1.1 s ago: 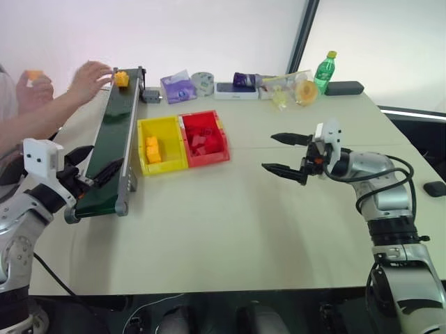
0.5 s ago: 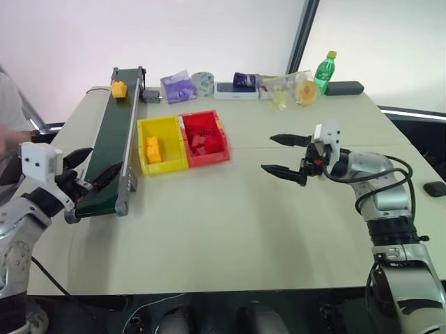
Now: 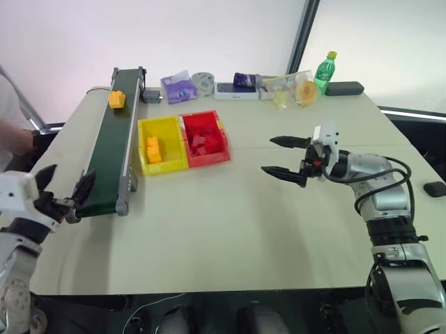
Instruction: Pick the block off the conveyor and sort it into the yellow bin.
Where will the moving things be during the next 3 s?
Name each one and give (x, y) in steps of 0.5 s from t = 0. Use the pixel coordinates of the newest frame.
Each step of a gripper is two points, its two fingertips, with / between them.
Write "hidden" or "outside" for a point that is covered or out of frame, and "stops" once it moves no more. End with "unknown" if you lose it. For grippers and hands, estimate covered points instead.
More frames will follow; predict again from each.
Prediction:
yellow-orange toy block: (116, 99) (114, 111) (110, 125) (105, 139) (101, 155) (122, 145) (147, 128)
left gripper: (57, 164)/(95, 169) (37, 182)/(78, 181) (52, 173)/(91, 173) (82, 154)/(113, 155) (86, 157)/(117, 157) (110, 144)/(135, 144) (137, 127)/(157, 125)
right gripper: (269, 140)/(261, 168) (266, 138)/(258, 166) (266, 138)/(257, 166) (259, 139)/(250, 168) (260, 141)/(252, 170) (265, 137)/(256, 165) (268, 131)/(258, 159)

